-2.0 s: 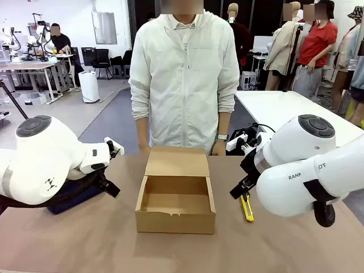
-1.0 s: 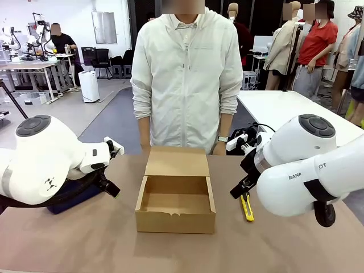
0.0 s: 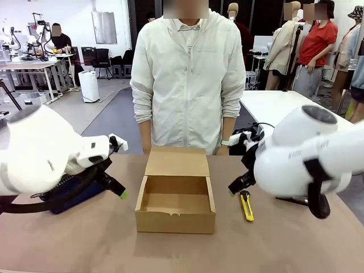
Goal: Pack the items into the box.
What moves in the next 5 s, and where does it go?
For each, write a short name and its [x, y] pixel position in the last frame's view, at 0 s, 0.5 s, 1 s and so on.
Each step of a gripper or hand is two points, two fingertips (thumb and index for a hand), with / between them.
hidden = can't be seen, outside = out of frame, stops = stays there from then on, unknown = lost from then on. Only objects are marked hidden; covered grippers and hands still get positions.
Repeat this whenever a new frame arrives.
hand on the left: [152, 162]/[148, 167] [151, 160]/[147, 165] [160, 144]/[155, 148] [121, 141]/[108, 145] [115, 145]/[98, 154] [120, 144]/[109, 153] [134, 145]/[132, 152] [142, 155]/[138, 160] [139, 157]/[136, 163] [145, 156]/[141, 161] [152, 157]/[148, 162]
hand on the right: [216, 160]/[220, 167] [212, 159]/[216, 166] [212, 158]/[215, 165] [210, 156]/[214, 163] [207, 156]/[211, 163] [206, 156]/[210, 163] [206, 156]/[210, 163] [205, 155]/[209, 162] [206, 155]/[210, 162] [209, 157]/[213, 164] [218, 159]/[221, 165]
robot's left gripper: [124, 195]/[108, 184] [76, 136]/[65, 146] outside outside outside [14, 134]/outside [58, 158]/[37, 156] [58, 158]/[36, 156] [74, 169]/[52, 166] [79, 175]/[62, 169] [78, 181]/[72, 167]
robot's right gripper: [251, 183]/[232, 192] [295, 142]/[278, 128] outside outside stops

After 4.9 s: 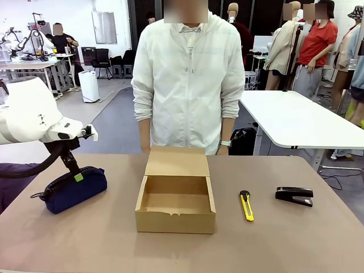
navy blue pencil case: [76, 189] [76, 189] [76, 189] [76, 189] [75, 188] [62, 177] [38, 157] [39, 156] [148, 165] [185, 174] [182, 182]
hand on the left: [151, 157]/[147, 163] [159, 156]/[155, 161] [154, 156]/[151, 162] [152, 158]/[148, 164] stops
hand on the right: [217, 159]/[220, 165] [224, 160]/[227, 166] [218, 159]/[221, 166] [215, 158]/[218, 165] [214, 159]/[217, 165] [215, 159]/[218, 165] [216, 160]/[219, 166] stops
robot's left gripper: [78, 180]/[72, 166] [78, 180]/[72, 166] [80, 188]/[73, 175] [79, 195]/[74, 185] [76, 191]/[75, 188] [65, 181]/[65, 180] [34, 154]/[34, 153] [43, 159]/[43, 158] [148, 168]/[148, 167] [185, 175]/[186, 174] [184, 180]/[185, 179]

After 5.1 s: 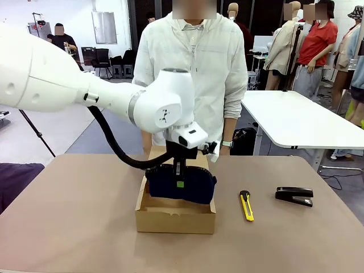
navy blue pencil case: [181, 184] [177, 202] [177, 206] stops
hand on the left: [152, 159]/[148, 164] outside outside outside [153, 159]/[149, 164] [152, 158]/[148, 164] [152, 158]/[148, 163] [150, 158]/[146, 164] [148, 158]/[144, 164] [143, 156]/[139, 162] [138, 157]/[134, 162]
hand on the right: [218, 159]/[221, 165] [217, 159]/[220, 165] [217, 159]/[220, 165] [217, 159]/[219, 165] [216, 158]/[219, 164] [214, 156]/[218, 161] [212, 154]/[217, 158] [226, 155]/[235, 160] [250, 157]/[267, 165] [262, 164]/[284, 174] [261, 166]/[283, 177]
robot's left gripper: [182, 184]/[183, 183] [177, 207]/[177, 206] [178, 212]/[178, 210] [177, 207]/[179, 195] [159, 159]/[157, 146] [49, 128]/[50, 127] outside outside stops

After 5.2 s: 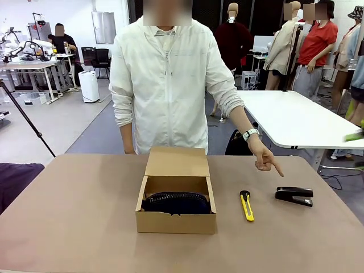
black stapler: [294, 196] [294, 196] [294, 196] [294, 196] [294, 196] [294, 196] [294, 196] [294, 196] [294, 195] [294, 195] [299, 189]
hand on the left: [136, 158]/[133, 163] [138, 157]/[135, 163] [143, 156]/[139, 162] [148, 156]/[144, 162] stops
hand on the right: [261, 165]/[283, 176] [249, 159]/[266, 167] [230, 155]/[239, 160] [218, 155]/[222, 162] [219, 155]/[223, 162] [220, 156]/[224, 163] [219, 157]/[222, 164] stops
robot's right gripper: [347, 168]/[336, 143] [314, 177]/[292, 169] [317, 178]/[293, 174] [312, 184]/[290, 184] [292, 180]/[287, 193] [291, 177]/[290, 192] [294, 185]/[295, 200] [296, 192]/[299, 207] [295, 195]/[297, 204] [295, 197]/[296, 202] [297, 193]/[298, 198]

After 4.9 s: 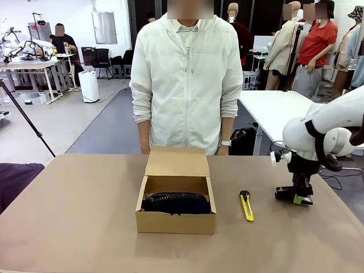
black stapler: [294, 195] [321, 167] [338, 166] [270, 167] [201, 169] [175, 175] [177, 184] [178, 190] stops
robot's right gripper: [295, 196]/[296, 202] [323, 170]/[325, 175] [337, 171]/[340, 176] [307, 168]/[311, 173] [195, 167]/[198, 176] [180, 178]/[182, 187] [182, 185]/[183, 194] [181, 182]/[181, 197] [182, 173]/[181, 196] [187, 165]/[185, 187] [232, 161]/[227, 179]

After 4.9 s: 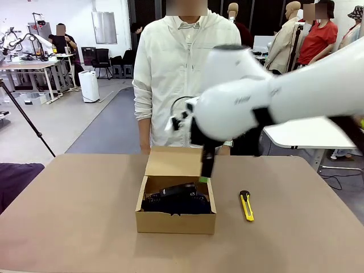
hand on the left: [150, 156]/[146, 162] [150, 156]/[146, 162] [149, 156]/[145, 162] [149, 155]/[145, 161] [150, 155]/[146, 160] [152, 154]/[148, 159] [158, 71]/[154, 71] [168, 122]/[161, 127] [171, 156]/[162, 164] [171, 149]/[165, 155] [176, 133]/[172, 135]
hand on the right: [218, 159]/[221, 165] [218, 159]/[221, 165] [218, 159]/[221, 165] [217, 158]/[220, 164] [220, 158]/[222, 164] [210, 152]/[214, 159] [204, 69]/[208, 73] [188, 122]/[195, 129] [179, 157]/[189, 165] [178, 148]/[185, 157] [180, 132]/[184, 134]
robot's left gripper: outside outside outside outside outside outside outside outside outside [53, 160]/[51, 165] [114, 185]/[112, 188]
robot's right gripper: [212, 160]/[208, 180] [338, 192]/[335, 199] [356, 204]/[350, 208] [314, 189]/[303, 167] [291, 167]/[287, 138] [290, 181]/[283, 151] [292, 181]/[285, 151] [292, 181]/[285, 151] [292, 181]/[285, 151] [263, 185]/[253, 161] [227, 181]/[218, 161]

